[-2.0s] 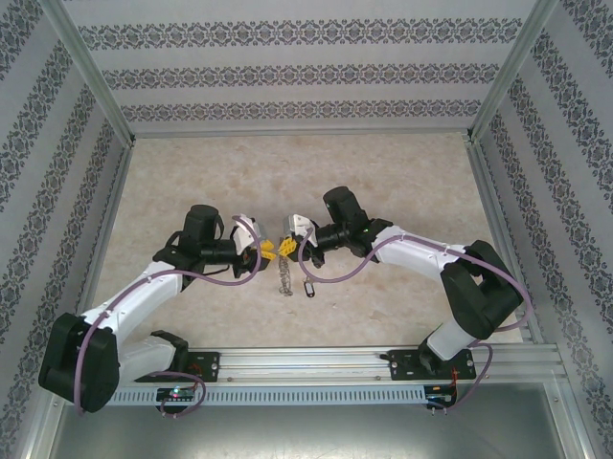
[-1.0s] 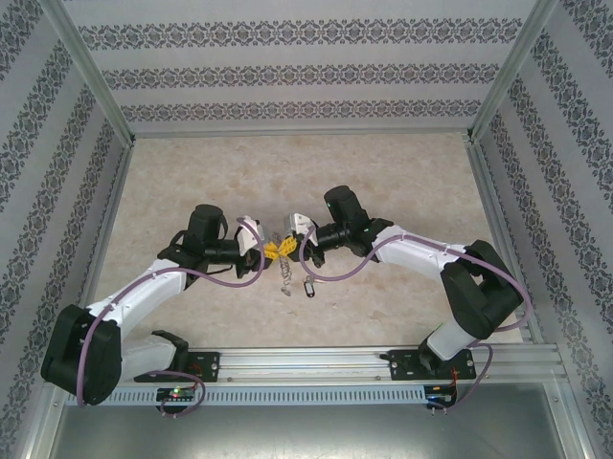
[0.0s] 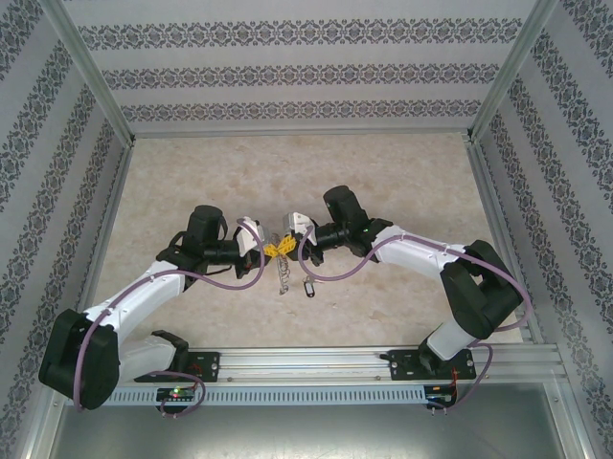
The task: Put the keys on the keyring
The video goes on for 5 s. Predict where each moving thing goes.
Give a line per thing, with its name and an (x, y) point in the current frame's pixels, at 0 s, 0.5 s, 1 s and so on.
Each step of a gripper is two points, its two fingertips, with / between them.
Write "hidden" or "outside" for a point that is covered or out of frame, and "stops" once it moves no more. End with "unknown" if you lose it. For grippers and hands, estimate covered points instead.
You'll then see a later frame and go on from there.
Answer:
metal keyring plate with small rings: (280, 263) (280, 263) (280, 262) (280, 262) (280, 262) (276, 259) (268, 255) (259, 251) stops
key with red tag: (282, 258) (282, 258) (282, 258) (282, 258) (282, 257) (279, 254) (271, 248) (263, 244) (258, 241) stops
robot's left gripper: (277, 253)/(277, 253) (277, 252)/(277, 252) (277, 252)/(277, 252) (277, 251)/(278, 254) (278, 252)/(278, 252) (275, 248)/(275, 248) (266, 244)/(266, 244) (256, 242)/(256, 242) stops
robot's right gripper: (280, 252)/(280, 250) (283, 254)/(282, 252) (281, 252)/(281, 248) (280, 251)/(280, 251) (280, 252)/(280, 251) (292, 242)/(294, 235) (302, 269)/(306, 265) (301, 276)/(306, 272) (303, 282)/(306, 279) (307, 278)/(307, 278) (311, 276)/(313, 274)

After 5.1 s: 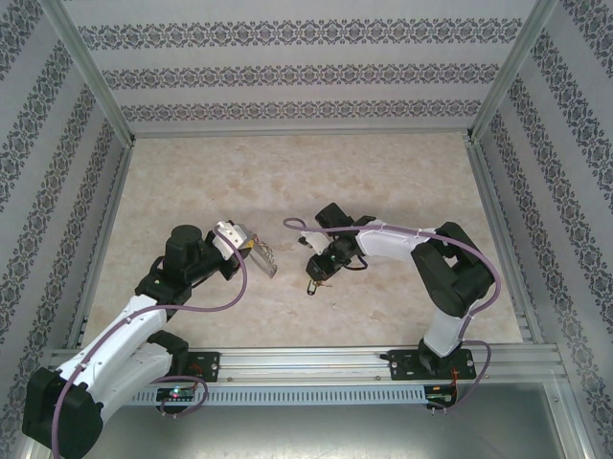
metal keyring plate with small rings: (259, 251) (258, 251) (258, 251) (258, 251) (264, 255) (282, 265) (295, 271) stops
key with black tag: (313, 286) (313, 286) (313, 286) (315, 284) (320, 268) (329, 260) (332, 259) (326, 263) (314, 268) (307, 270) (307, 269)
key with red tag: (258, 240) (259, 241) (259, 241) (259, 242) (265, 248) (286, 257) (300, 264) (307, 267) stops
robot's left gripper: (252, 241)/(252, 241) (252, 241)/(252, 241) (252, 241)/(252, 241) (253, 242)/(253, 242) (259, 249)/(259, 249) (279, 257)/(279, 257) (299, 268)/(299, 268) stops
robot's right gripper: (311, 276)/(314, 274) (311, 276)/(314, 274) (312, 277)/(314, 275) (313, 278)/(314, 277) (318, 262)/(318, 262) (331, 253)/(331, 252) (336, 255)/(337, 255) (325, 262)/(325, 261) (317, 256)/(318, 256) (308, 266)/(308, 266) (304, 263)/(304, 262)

